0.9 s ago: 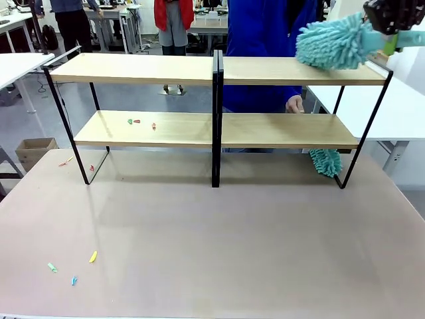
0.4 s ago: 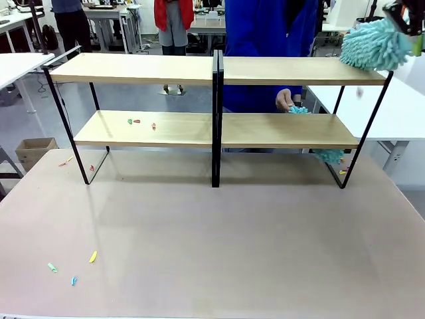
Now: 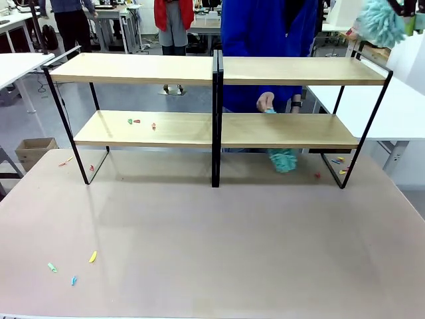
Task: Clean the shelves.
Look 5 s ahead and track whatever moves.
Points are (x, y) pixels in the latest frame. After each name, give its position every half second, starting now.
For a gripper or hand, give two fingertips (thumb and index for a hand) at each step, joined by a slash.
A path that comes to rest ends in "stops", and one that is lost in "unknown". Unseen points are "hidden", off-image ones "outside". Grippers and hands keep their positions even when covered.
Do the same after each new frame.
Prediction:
turquoise microfiber duster: (392, 23) (363, 14) (356, 8) hidden hidden hidden hidden hidden hidden (337, 230) (332, 234)
teal microfiber duster: (278, 140) (240, 146) (252, 151) (295, 152) hidden hidden hidden hidden hidden hidden hidden
small red clip: (317, 175) (317, 174) (317, 174) hidden hidden hidden (355, 167) stops
small yellow clip: (343, 172) (343, 172) (343, 172) hidden hidden hidden (353, 170) stops
hand on the left: (270, 107)/(265, 112) (250, 111)/(243, 114) (258, 113)/(251, 117) (282, 113)/(276, 117) outside outside outside outside outside outside outside
hand on the right: (291, 124)/(294, 132) (291, 124)/(294, 132) (291, 124)/(294, 132) (291, 124)/(294, 132) outside outside outside outside outside (274, 150)/(279, 153) (274, 136)/(279, 140)
robot's left gripper: outside outside outside outside outside outside outside (5, 84)/(0, 82) (14, 171)/outside (22, 174)/(11, 199) (22, 174)/(9, 197)
robot's right gripper: (417, 28)/(409, 30) (411, 19)/(405, 20) outside outside outside outside outside outside outside outside (414, 217)/(418, 218)

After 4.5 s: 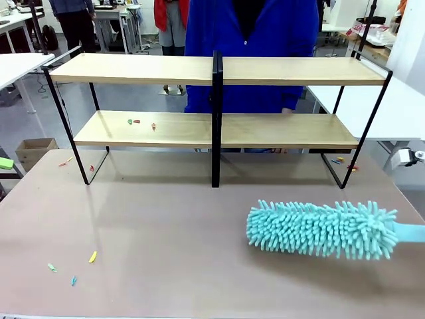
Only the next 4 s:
turquoise microfiber duster: (337, 230) (332, 234) (326, 239) stops
teal microfiber duster: hidden hidden (194, 96) (172, 97) (137, 98) (115, 97) (154, 114) (187, 133) hidden
small green clip: (130, 122) (130, 122) (130, 122) (117, 134) (94, 155) (76, 171) stops
small red clip: (137, 121) (137, 121) (137, 121) (122, 134) (97, 155) (75, 172) stops
small red clip: (154, 126) (154, 126) (154, 126) (134, 136) (100, 153) (75, 167) stops
hand on the left: outside outside (192, 59)/(185, 62) outside outside outside outside (176, 118)/(170, 122) (192, 151)/(187, 152)
hand on the right: (274, 150)/(279, 153) (274, 136)/(279, 140) (274, 122)/(278, 128) (274, 116)/(278, 123) (274, 116)/(278, 123) (274, 116)/(278, 123) (276, 119)/(279, 126) (277, 126)/(280, 133) (274, 150)/(278, 153)
robot's right gripper: outside (414, 217)/(418, 218) outside outside outside outside stops

